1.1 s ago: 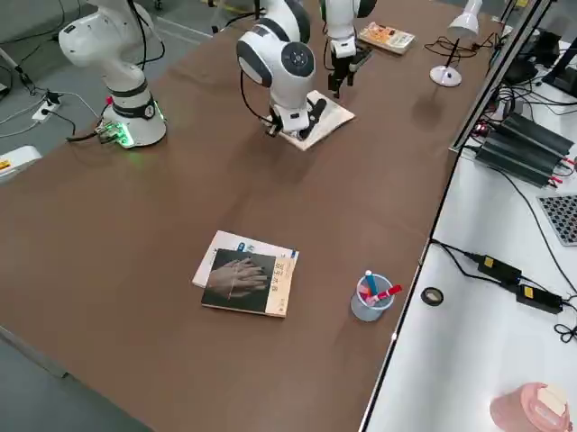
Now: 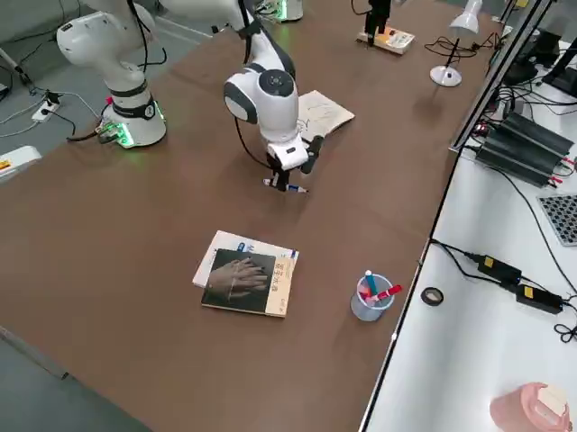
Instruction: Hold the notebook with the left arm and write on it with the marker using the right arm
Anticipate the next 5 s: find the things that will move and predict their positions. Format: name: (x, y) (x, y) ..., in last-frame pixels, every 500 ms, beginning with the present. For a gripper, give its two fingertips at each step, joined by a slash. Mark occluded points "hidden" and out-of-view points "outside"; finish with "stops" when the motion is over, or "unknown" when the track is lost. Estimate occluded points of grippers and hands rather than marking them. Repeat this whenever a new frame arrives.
blue and white marker: (285, 186) (282, 197) (279, 208) stops
robot's left gripper: (371, 41)/(381, 32) (383, 12)/(392, 4) outside outside outside outside outside outside outside stops
robot's right gripper: (283, 189)/(285, 185) (278, 206)/(280, 202) (276, 211)/(279, 206) (273, 216)/(282, 199) (274, 213)/(286, 191) (296, 169)/(311, 150) (312, 120)/(328, 107) (309, 79)/(327, 67) (290, 35)/(312, 26) (294, 42)/(317, 30) (298, 51)/(320, 38)

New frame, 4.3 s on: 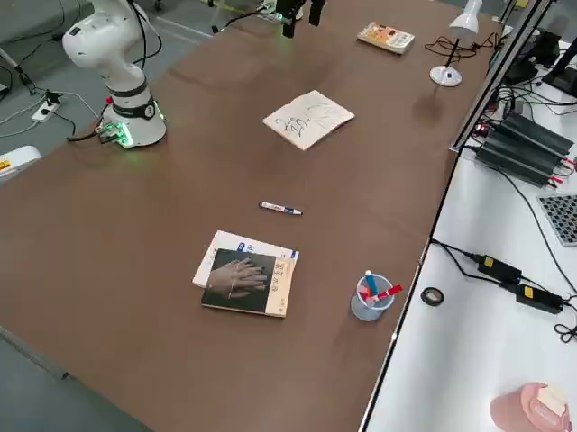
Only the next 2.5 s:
robot's right gripper: (289, 35)/(313, 24) (298, 50)/(321, 37) (298, 51)/(320, 38) (302, 54)/(324, 39) stops

